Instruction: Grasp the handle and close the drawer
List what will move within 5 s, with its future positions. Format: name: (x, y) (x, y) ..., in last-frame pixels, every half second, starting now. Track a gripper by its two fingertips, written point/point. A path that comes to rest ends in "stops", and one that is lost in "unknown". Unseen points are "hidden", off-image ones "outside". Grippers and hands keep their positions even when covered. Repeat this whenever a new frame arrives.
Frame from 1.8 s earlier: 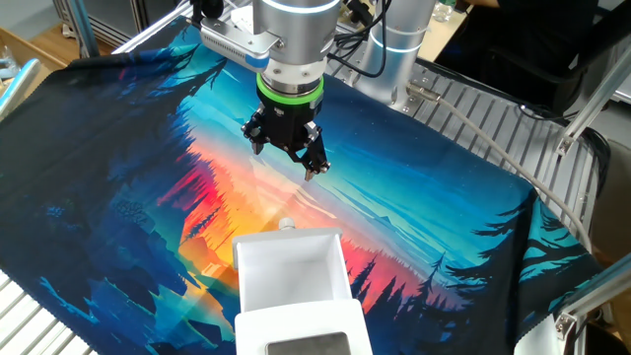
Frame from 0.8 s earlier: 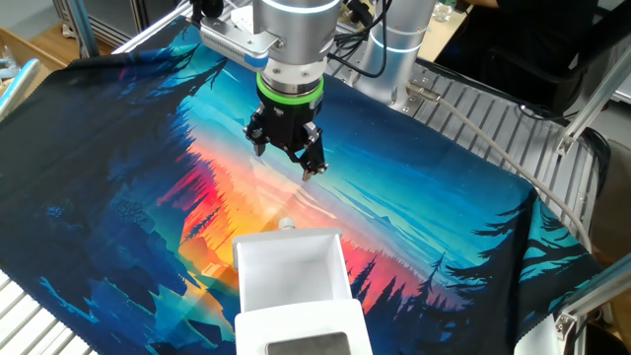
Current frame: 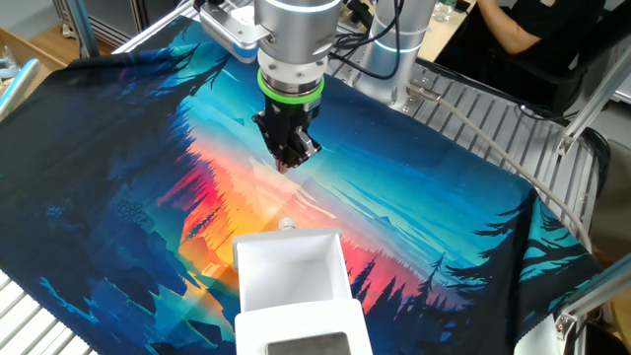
gripper: (285, 168)/(284, 167) (284, 168)/(284, 168) (284, 167)/(284, 167) (284, 167)/(284, 167) (284, 167)/(284, 167) (285, 167)/(285, 167) (286, 172)/(296, 162) (285, 185)/(301, 170) (272, 196)/(296, 174) (250, 209)/(276, 185) (247, 207)/(275, 185)

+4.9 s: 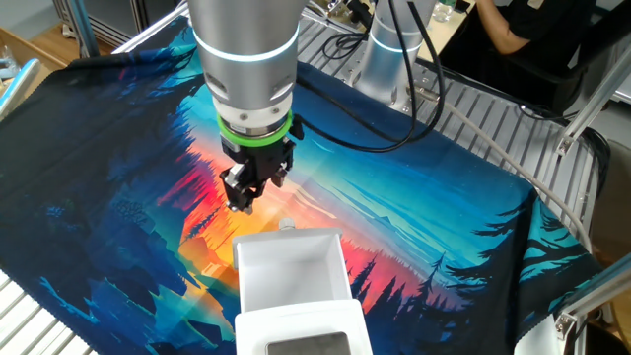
gripper: (248, 207)/(275, 185) (245, 205)/(276, 186) (247, 198)/(280, 182) (263, 191)/(296, 177) (263, 196)/(294, 179) (265, 200)/(293, 183) (269, 201)/(289, 189) (270, 203)/(289, 194) (278, 194)/(289, 190) (280, 197)/(285, 195) (281, 200)/(290, 196)

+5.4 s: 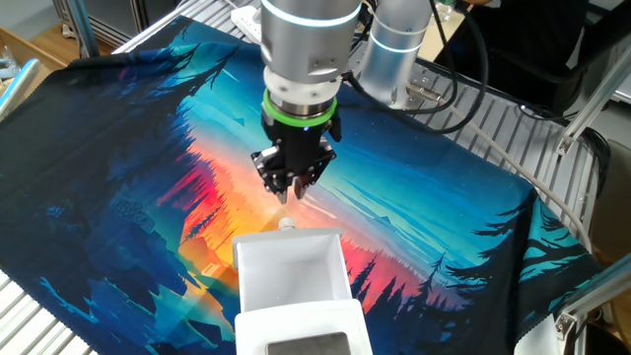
gripper: (285, 197)/(297, 194) (290, 203)/(302, 201) (279, 216)/(303, 211) (275, 224)/(299, 220) (272, 227)/(295, 223) (272, 232)/(295, 228) (272, 232)/(295, 229) (275, 232)/(291, 229) (275, 231)/(291, 229) (280, 230)/(296, 228) (282, 231)/(296, 229)

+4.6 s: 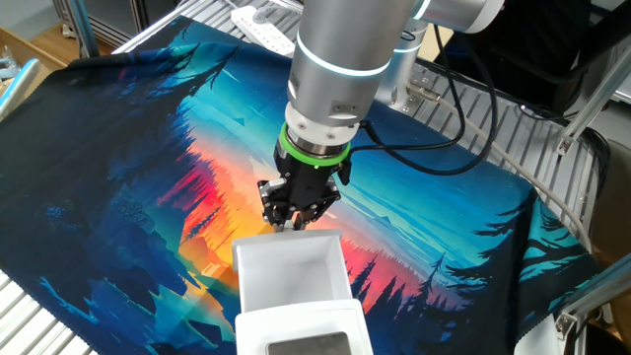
gripper: (281, 230)/(295, 229) (283, 231)/(297, 230) (288, 233)/(302, 231) (290, 237)/(304, 236) (291, 240)/(305, 238) (294, 238)/(308, 237) (294, 238)/(308, 236) (300, 233)/(308, 232) (304, 234)/(304, 234) (307, 227)/(307, 227) (305, 232)/(305, 232)

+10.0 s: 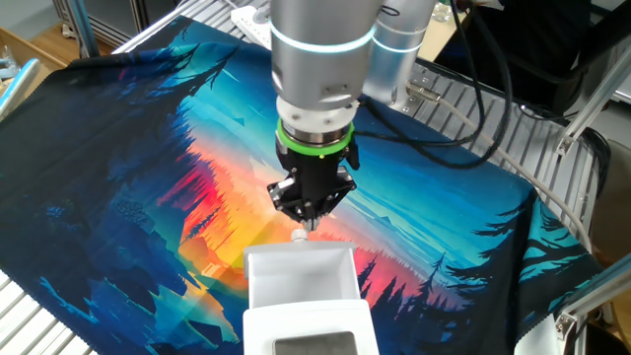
gripper: (311, 226)/(311, 226) (309, 232)/(309, 232) (306, 226)/(306, 226) (299, 232)/(304, 231) (293, 231)/(306, 229) (285, 235)/(308, 232) (284, 241)/(316, 237) stops

